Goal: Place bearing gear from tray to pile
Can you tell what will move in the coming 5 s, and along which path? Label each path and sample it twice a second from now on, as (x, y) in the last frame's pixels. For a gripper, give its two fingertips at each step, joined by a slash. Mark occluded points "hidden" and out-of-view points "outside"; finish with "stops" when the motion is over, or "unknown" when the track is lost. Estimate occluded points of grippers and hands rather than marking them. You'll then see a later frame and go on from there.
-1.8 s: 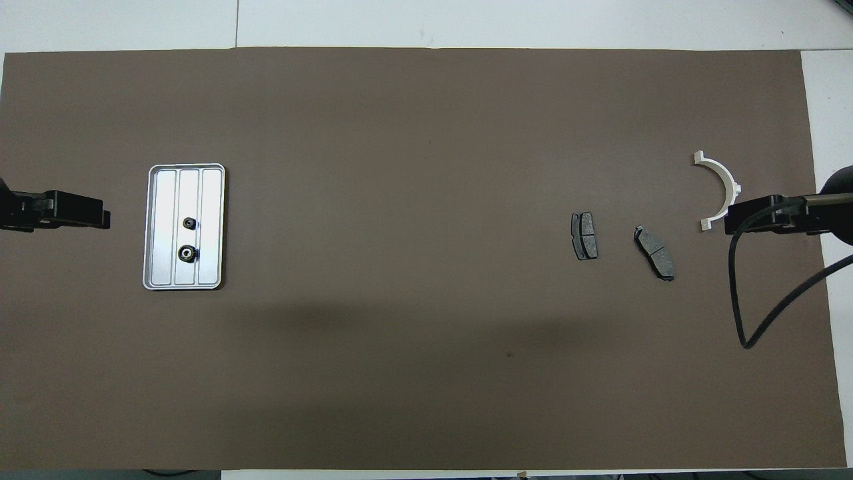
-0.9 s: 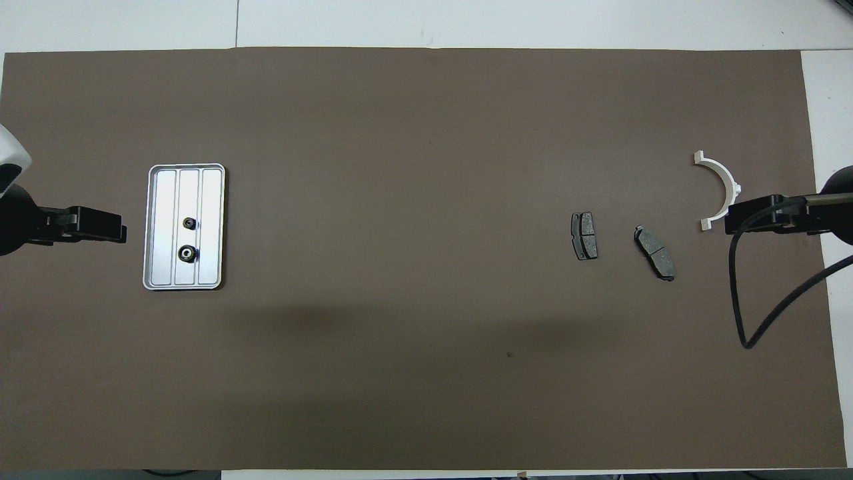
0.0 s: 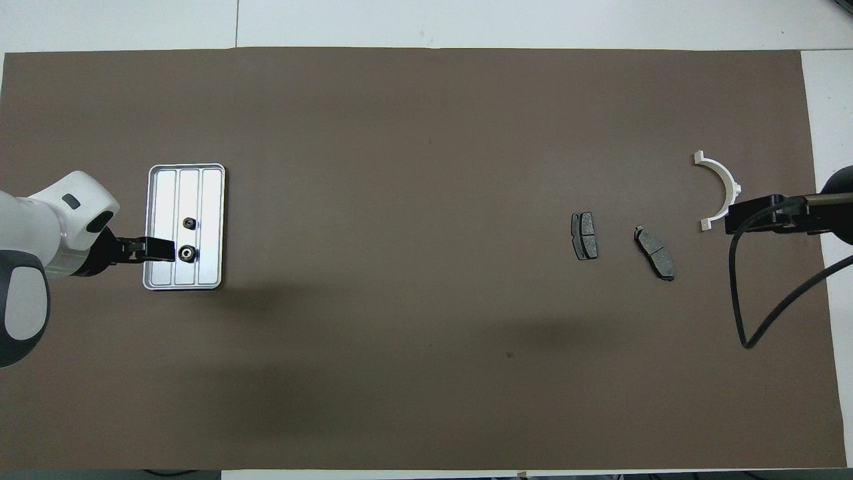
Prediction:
robot's left gripper: (167, 253)/(112, 257) (170, 249)/(118, 253) (187, 249)/(138, 251) (202, 252)/(155, 253) (204, 254)/(157, 254) (204, 257)/(158, 258) (208, 258)/(163, 259) (195, 257)/(174, 257) (192, 246)/(175, 246) (263, 225)/(245, 227) (376, 233)/(359, 237)
robot's right gripper: (809, 225)/(732, 225) (809, 225)/(732, 224) (810, 223)/(733, 223) (812, 214)/(735, 214) (818, 216)/(739, 215) (826, 219)/(747, 218) stops

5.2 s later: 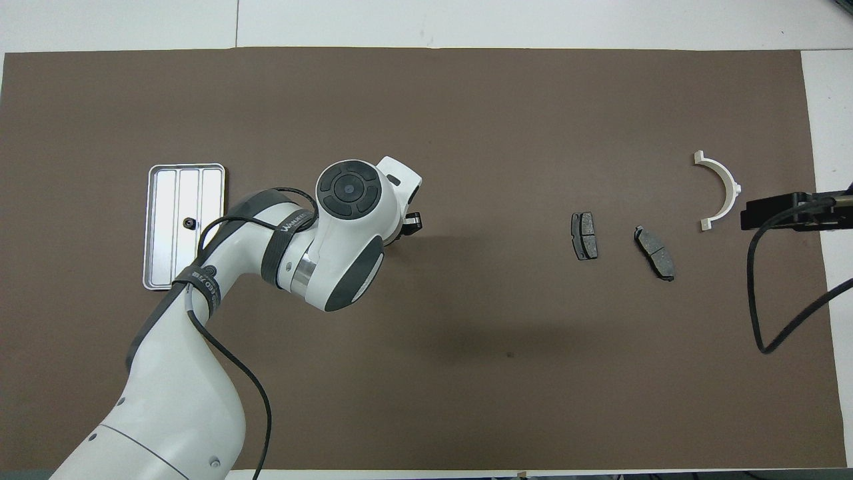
robot's left gripper: (392, 232)/(376, 236) (394, 228)/(378, 231) (404, 239)/(388, 243) (405, 239)/(382, 243) (398, 224)/(350, 232) (268, 196)/(210, 199) (148, 187)/(92, 190) (150, 189)/(99, 191) (192, 214)/(145, 214) (211, 225)/(166, 226) (210, 231)/(165, 233)
robot's right gripper: (828, 220)/(748, 220) (822, 227)/(743, 227) (760, 243)/(687, 236) (702, 247)/(636, 236) (639, 240)/(580, 224) (561, 249)/(510, 228) (502, 263)/(457, 236) (464, 260)/(422, 232) (431, 253)/(392, 226) (419, 244)/(382, 216) (415, 248)/(378, 221)

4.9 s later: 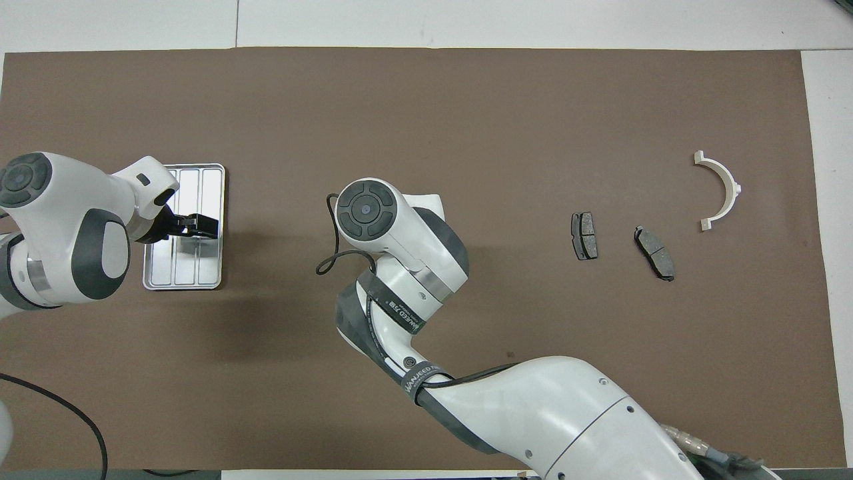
robot's left gripper: (210, 231)/(165, 233) (210, 228)/(165, 230) (203, 227)/(158, 229) (204, 227)/(165, 228) (196, 225)/(174, 226) (192, 223)/(180, 224) (194, 200)/(182, 200) (340, 225)/(328, 228) (385, 221)/(374, 223) (385, 226)/(374, 228) (383, 230)/(372, 233)
robot's right gripper: (415, 248)/(378, 221) (418, 253)/(382, 227) (415, 250)/(384, 228) (409, 247)/(386, 230) (404, 243)/(391, 233) (411, 245)/(398, 235) (452, 211)/(436, 202) (558, 179)/(536, 175) (658, 157)/(636, 157) (665, 164)/(646, 166) (659, 168)/(642, 169)

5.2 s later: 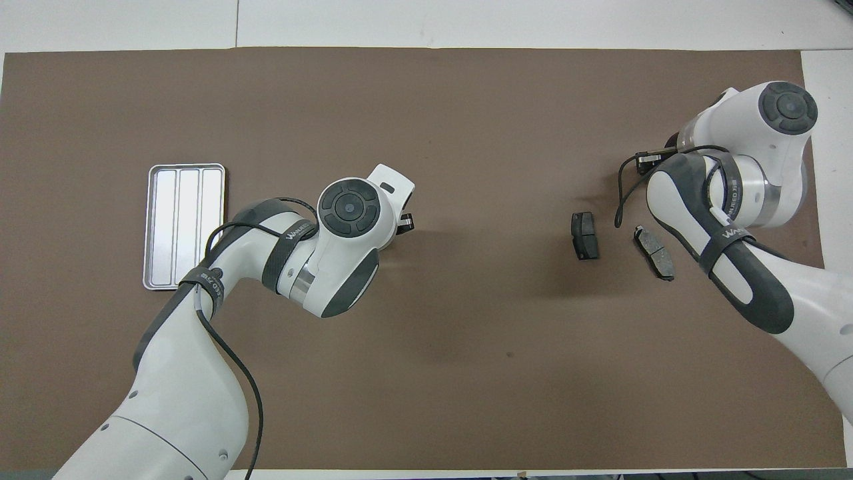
robot's left gripper: (383, 231)/(372, 233) (397, 226)/(358, 234) (336, 169)/(291, 180) (177, 144)/(119, 156) (119, 181)/(51, 194) (112, 228)/(43, 239) (102, 221)/(30, 232) (93, 216)/(19, 226) (97, 217)/(23, 224) (102, 216)/(30, 224) (103, 216)/(31, 222)
robot's right gripper: (660, 167)/(643, 168) (660, 167)/(643, 168) (683, 162)/(635, 166) (632, 183)/(577, 179) (510, 238)/(459, 216) (445, 261)/(401, 233) (416, 262)/(376, 236) (414, 251)/(375, 225) (403, 234)/(363, 208) (407, 240)/(370, 216) (400, 239)/(372, 221)

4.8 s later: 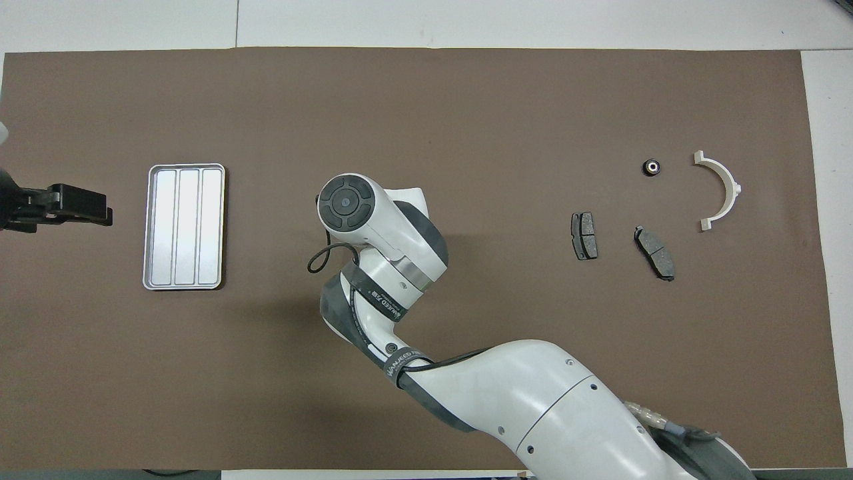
robot's right gripper: (404, 242)/(371, 221) (397, 236)/(373, 221) (389, 231)/(379, 224) (391, 231)/(381, 225) (447, 201)/(436, 196) (575, 155)/(561, 154) (622, 147)/(609, 148) (624, 168)/(611, 169) (621, 175)/(609, 176) stops

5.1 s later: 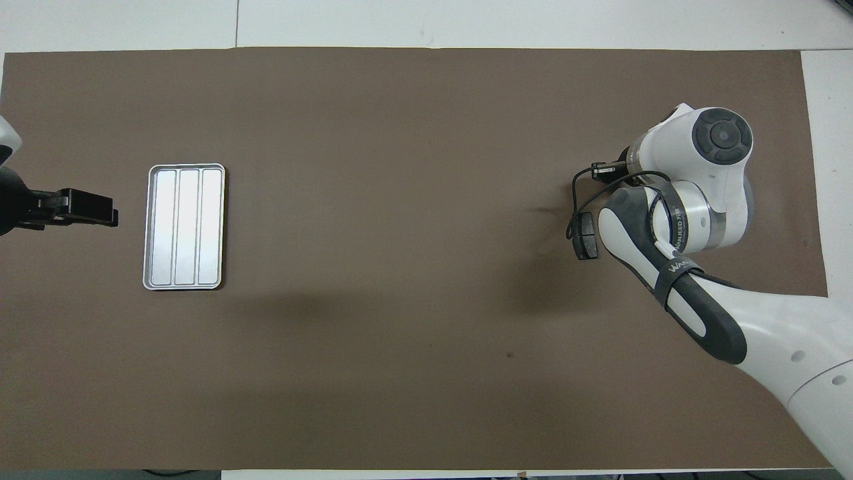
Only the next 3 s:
robot's right gripper: (619, 174)/(604, 175) (645, 170)/(597, 173) (683, 174)/(624, 179) (718, 192)/(649, 196) (764, 228)/(686, 232) (813, 241)/(733, 246) (810, 228)/(734, 232)

